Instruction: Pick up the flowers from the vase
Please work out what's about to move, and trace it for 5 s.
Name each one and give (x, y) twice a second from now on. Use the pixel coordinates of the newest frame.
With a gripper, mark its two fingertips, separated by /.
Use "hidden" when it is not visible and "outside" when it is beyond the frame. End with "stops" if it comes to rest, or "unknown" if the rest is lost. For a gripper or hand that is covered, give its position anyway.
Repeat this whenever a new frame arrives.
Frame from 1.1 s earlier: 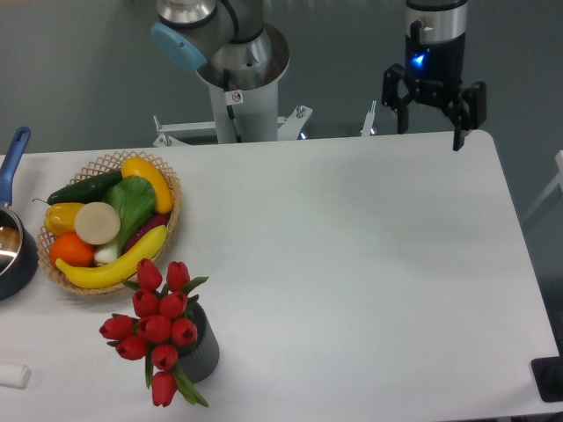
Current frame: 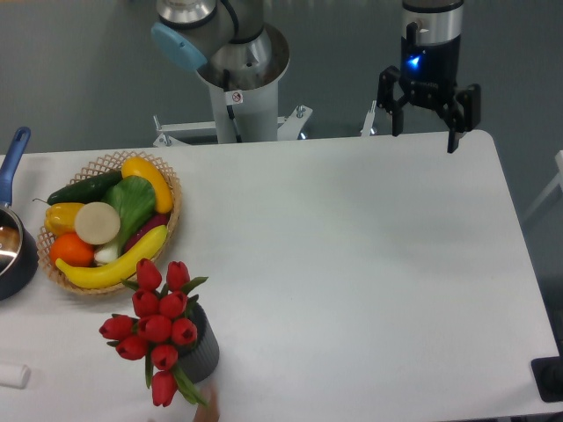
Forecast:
red tulip bouquet: (158, 330) (158, 316) (158, 302) (158, 291) stops
dark grey ribbed vase: (182, 339) (181, 328) (180, 317) (179, 308) stops
gripper: (450, 149)/(399, 134) (446, 148)/(396, 133) (434, 151)/(384, 137) (417, 184)/(362, 173) (355, 237)/(304, 219) (289, 263)/(243, 233) (241, 284)/(201, 245) (221, 295)/(184, 254) (215, 315)/(177, 272) (209, 315)/(174, 272) (201, 312)/(167, 268)

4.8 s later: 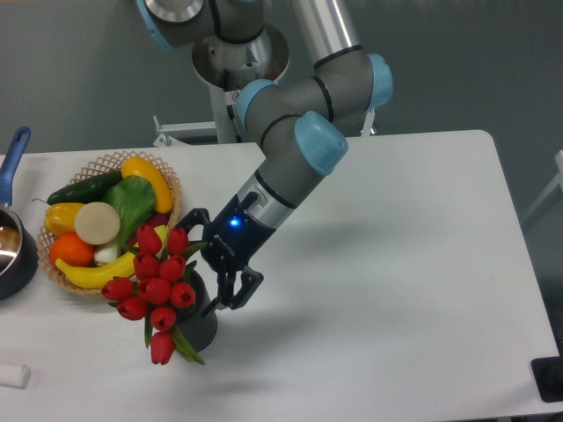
red tulip bouquet: (158, 291) (158, 292) (158, 292) (158, 295) (158, 295) (155, 281) (150, 254) (161, 236) (167, 224) (210, 215) (357, 201)
gripper: (205, 312)/(170, 269) (196, 315)/(163, 270) (191, 317)/(162, 277) (182, 313)/(164, 288) (171, 307)/(158, 288) (168, 295)/(154, 277) (159, 273)/(143, 254) (172, 261)/(154, 242) (178, 255)/(159, 236) (178, 242)/(156, 223) (348, 232)/(321, 219)

